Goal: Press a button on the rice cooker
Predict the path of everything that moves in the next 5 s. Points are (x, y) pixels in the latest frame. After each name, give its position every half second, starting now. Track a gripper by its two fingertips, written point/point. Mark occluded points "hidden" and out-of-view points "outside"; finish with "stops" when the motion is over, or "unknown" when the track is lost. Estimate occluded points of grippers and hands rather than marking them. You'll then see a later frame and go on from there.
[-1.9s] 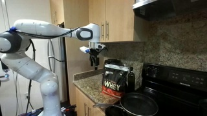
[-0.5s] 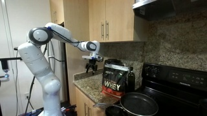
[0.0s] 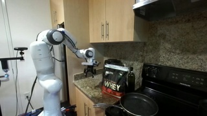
gripper: (93, 78)/(87, 77) (92, 75)/(85, 75) (94, 69)/(88, 70) (95, 69)/(89, 69) (99, 67)/(93, 66) (100, 68)/(94, 67) (100, 69)/(94, 67) (101, 69)/(95, 67) (101, 70)/(95, 68) (101, 71)/(95, 69) (102, 69)/(96, 68)

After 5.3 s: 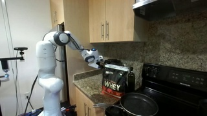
gripper: (101, 70)/(96, 68) (101, 70)/(96, 68) (101, 68)/(96, 66) (101, 64)/(96, 61) (104, 70)/(100, 67) (103, 71)/(99, 67) (103, 71)/(99, 68) (104, 70)/(99, 67) stops

